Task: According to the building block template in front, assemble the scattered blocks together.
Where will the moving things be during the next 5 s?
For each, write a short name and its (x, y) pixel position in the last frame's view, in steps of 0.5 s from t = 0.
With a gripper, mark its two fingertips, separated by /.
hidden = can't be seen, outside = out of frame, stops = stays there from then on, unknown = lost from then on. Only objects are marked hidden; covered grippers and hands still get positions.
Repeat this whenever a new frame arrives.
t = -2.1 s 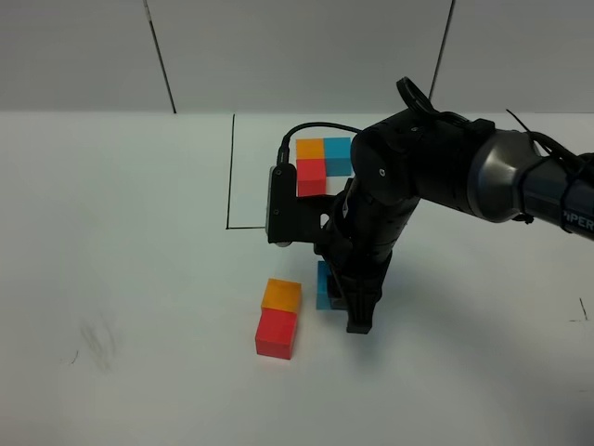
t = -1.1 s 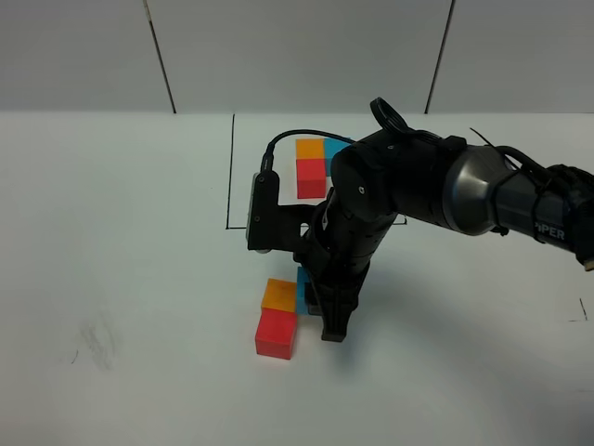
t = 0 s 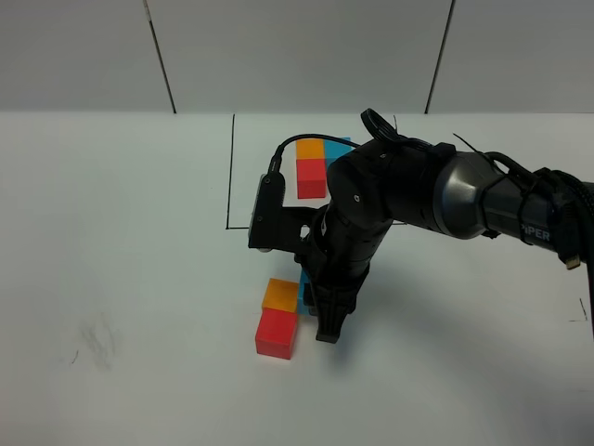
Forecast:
blue cube: (316, 292) (316, 296) (314, 295) (313, 300) (315, 308) stops
black gripper: (316, 311)/(320, 280) (316, 316)/(320, 284) (314, 314)/(318, 282) (313, 319)/(317, 287) (315, 326)/(319, 295) (315, 326)/(319, 295) (315, 326)/(319, 295) (314, 332)/(320, 289) (320, 334)/(327, 284) (340, 313)/(344, 265) (394, 259)/(394, 217)

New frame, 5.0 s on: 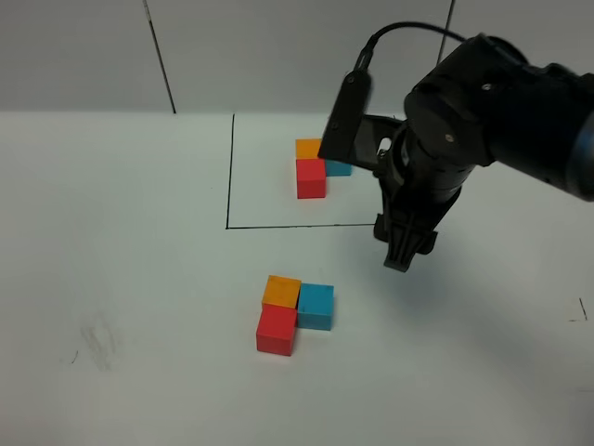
black gripper: (394, 259)/(394, 217) (436, 260)/(447, 220) (540, 247)/(549, 212) outside outside outside outside outside outside outside outside

